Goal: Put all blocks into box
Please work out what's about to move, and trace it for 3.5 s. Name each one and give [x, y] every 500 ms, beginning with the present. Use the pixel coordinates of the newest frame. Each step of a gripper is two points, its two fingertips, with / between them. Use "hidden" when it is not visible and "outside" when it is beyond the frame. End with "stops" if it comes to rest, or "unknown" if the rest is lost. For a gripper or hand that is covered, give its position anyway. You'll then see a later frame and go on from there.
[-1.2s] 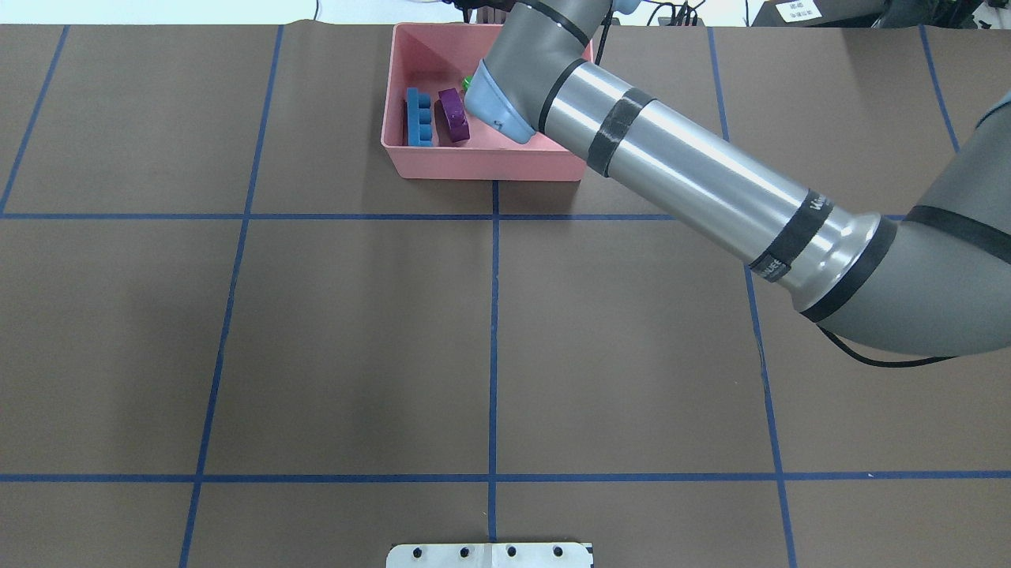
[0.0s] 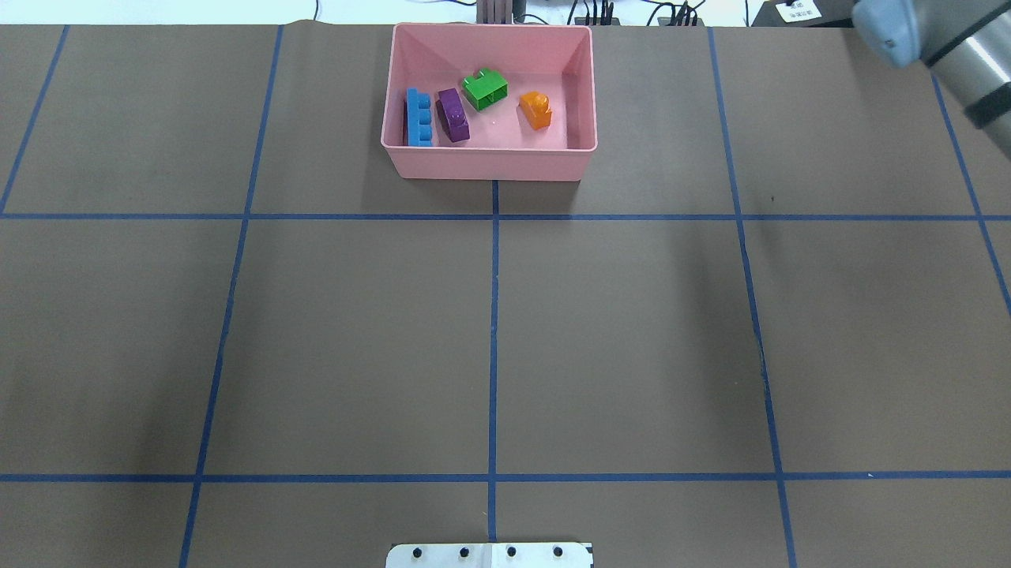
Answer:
robot's right gripper: [788, 4]/[852, 6] [989, 81]/outside outside outside outside outside outside outside

